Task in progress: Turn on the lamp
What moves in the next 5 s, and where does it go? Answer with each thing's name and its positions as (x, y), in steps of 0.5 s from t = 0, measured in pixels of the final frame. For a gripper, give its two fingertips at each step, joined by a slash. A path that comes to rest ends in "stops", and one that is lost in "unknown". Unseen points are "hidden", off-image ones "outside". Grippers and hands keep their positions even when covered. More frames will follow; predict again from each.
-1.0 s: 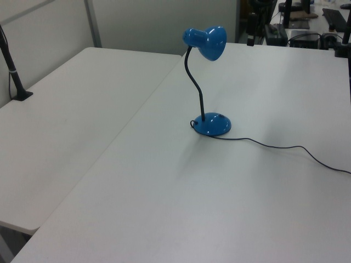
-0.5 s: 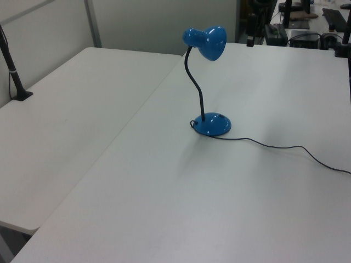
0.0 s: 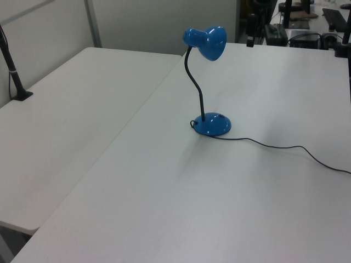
gripper: (257, 37)/(250, 47) (260, 41)/(261, 50) (261, 60)/(262, 72) (247, 88)/(244, 94) (229, 105)/(229, 105) (222, 113)/(222, 113) (218, 114)/(218, 114) (218, 114)/(218, 115) (218, 114)/(218, 115) (218, 115)/(218, 115) (222, 115)/(222, 115)

